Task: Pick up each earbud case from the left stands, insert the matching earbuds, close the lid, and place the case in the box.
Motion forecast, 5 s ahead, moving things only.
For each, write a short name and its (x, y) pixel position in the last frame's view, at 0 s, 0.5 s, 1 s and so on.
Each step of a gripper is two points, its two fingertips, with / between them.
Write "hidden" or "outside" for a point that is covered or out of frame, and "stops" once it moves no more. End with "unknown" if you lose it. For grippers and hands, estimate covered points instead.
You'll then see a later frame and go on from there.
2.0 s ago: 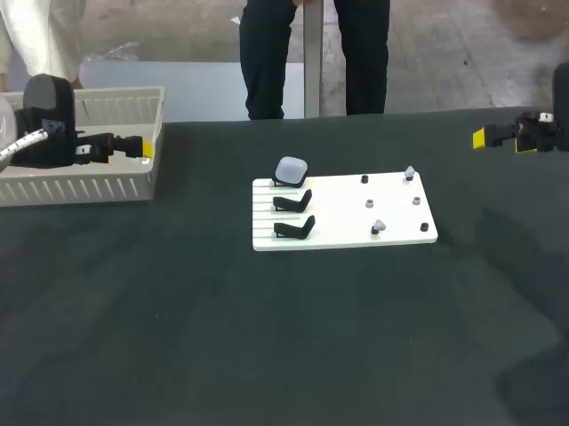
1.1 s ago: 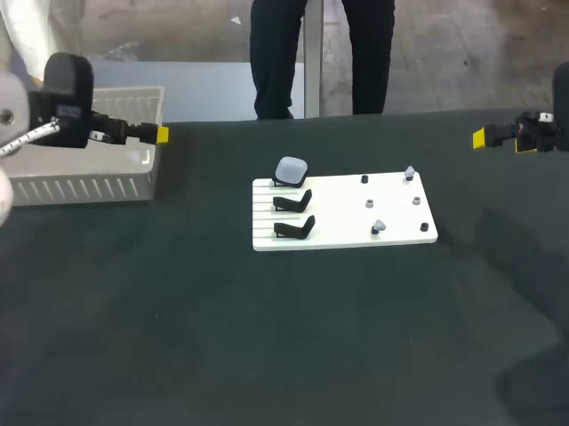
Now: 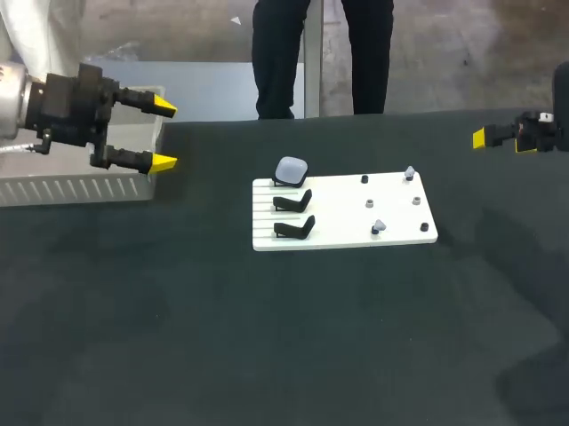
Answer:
lavender earbud case: (291, 170) (291, 170) (291, 170) (291, 170) (291, 170) (291, 170) (291, 170) (291, 170) (290, 170) (288, 161) (292, 141)
robot's left gripper: (174, 112)/(173, 158) (197, 123)/(200, 163) (235, 130)/(241, 164) (266, 140)/(271, 171) (278, 149)/(281, 179) (286, 157)/(288, 183) (291, 163)/(292, 181) (294, 166)/(294, 181) (295, 170)/(295, 179) (292, 165)/(292, 173) (289, 137)/(289, 145)

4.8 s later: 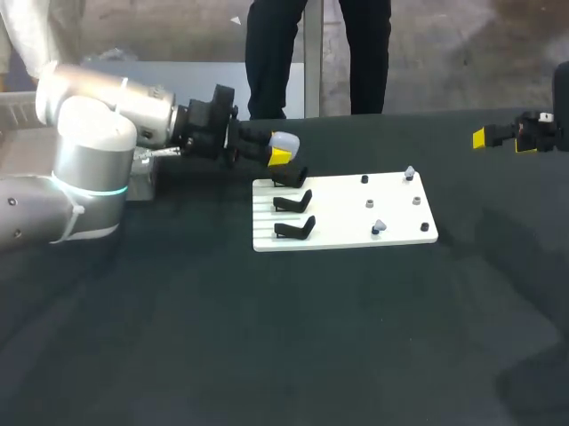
lavender earbud case: (284, 146) (304, 134) (324, 125) (339, 124) (350, 123) (340, 117) (326, 111) (320, 108) (314, 106) stops
robot's left gripper: (287, 147)/(288, 155) (299, 130)/(300, 138) (331, 122)/(332, 132) (353, 125)/(353, 134) (355, 125)/(355, 135) (346, 115)/(346, 125) (333, 113)/(334, 122) (327, 111)/(328, 121) (321, 106)/(322, 116) stops
robot's right gripper: (473, 140)/(514, 144) (442, 141)/(482, 142) (388, 141)/(427, 139) (357, 139)/(395, 135) (360, 129)/(396, 127) (364, 122)/(401, 117) (399, 141)/(439, 134) (406, 164)/(450, 151) (405, 175)/(451, 162) (397, 172)/(442, 159) (397, 174)/(425, 161)

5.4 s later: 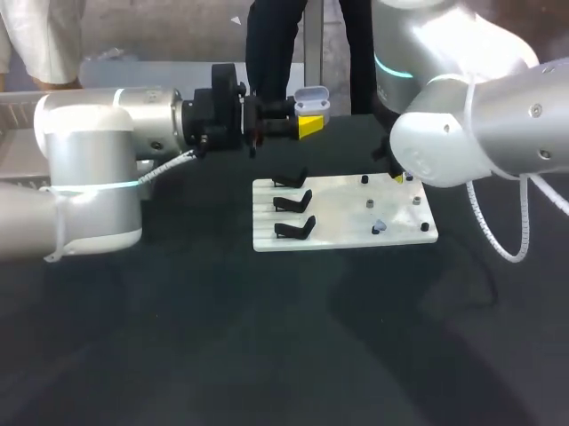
lavender earbud: (409, 172) hidden hidden hidden hidden hidden hidden (390, 119) (369, 104) (347, 88) (324, 73)
robot's right gripper: (398, 177)/(422, 165) (400, 178)/(419, 168) (400, 175)/(416, 167) (405, 173)/(413, 169) (402, 154)/(411, 149) (397, 132)/(406, 128) (389, 125)/(399, 120) (388, 127)/(399, 123) (367, 112)/(379, 112) (346, 82)/(357, 86) (317, 68)/(328, 71)

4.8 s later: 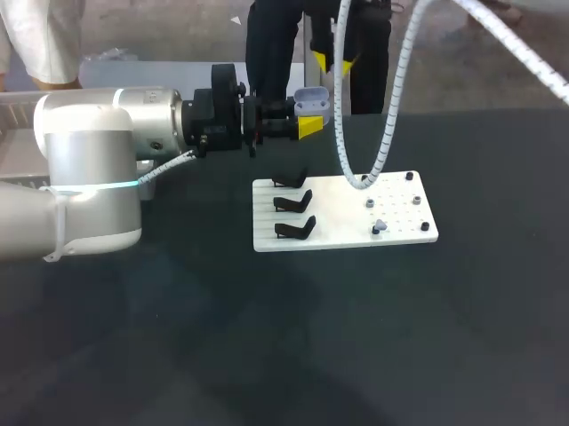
lavender earbud: (333, 73) (318, 79) (316, 92) (316, 94) (315, 96) (315, 97) (316, 99) (317, 102) stops
robot's right gripper: (327, 69)/(338, 72) (311, 77)/(321, 79) (312, 89)/(322, 91) (311, 88)/(321, 90) (311, 90)/(321, 92) (309, 91)/(320, 93) (311, 92)/(321, 95) (312, 95)/(322, 98) (312, 98)/(322, 101) (311, 99)/(322, 101) (298, 91)/(324, 96)

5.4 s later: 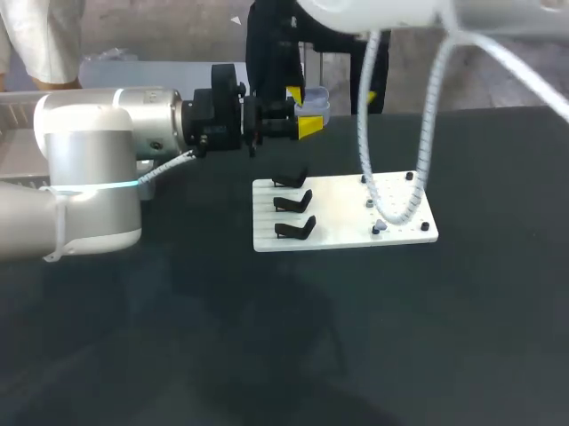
robot's right gripper: (303, 99)/(356, 102) (345, 142)/(412, 148) (366, 172)/(431, 185) (369, 175)/(433, 190) (367, 202)/(423, 220) (357, 217)/(409, 234) (351, 222)/(398, 238) (365, 224)/(389, 232) (368, 227)/(388, 234) (368, 228)/(386, 233) (370, 228)/(383, 233)

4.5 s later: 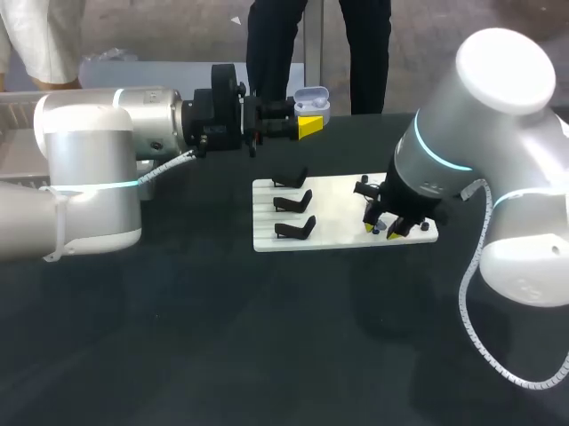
lavender earbud: (379, 225) (379, 225) (380, 227) (379, 215) (379, 204) (378, 193) (373, 184) (362, 163) (338, 124) (321, 100) (314, 99)
robot's right gripper: (368, 228)/(386, 233) (370, 228)/(383, 233) (372, 230)/(381, 233) (369, 222)/(378, 225) (374, 217)/(385, 218) (369, 195)/(380, 193) (365, 188)/(377, 186) (350, 162)/(361, 160) (319, 113)/(330, 110) (307, 97)/(318, 94) (303, 96)/(313, 94)

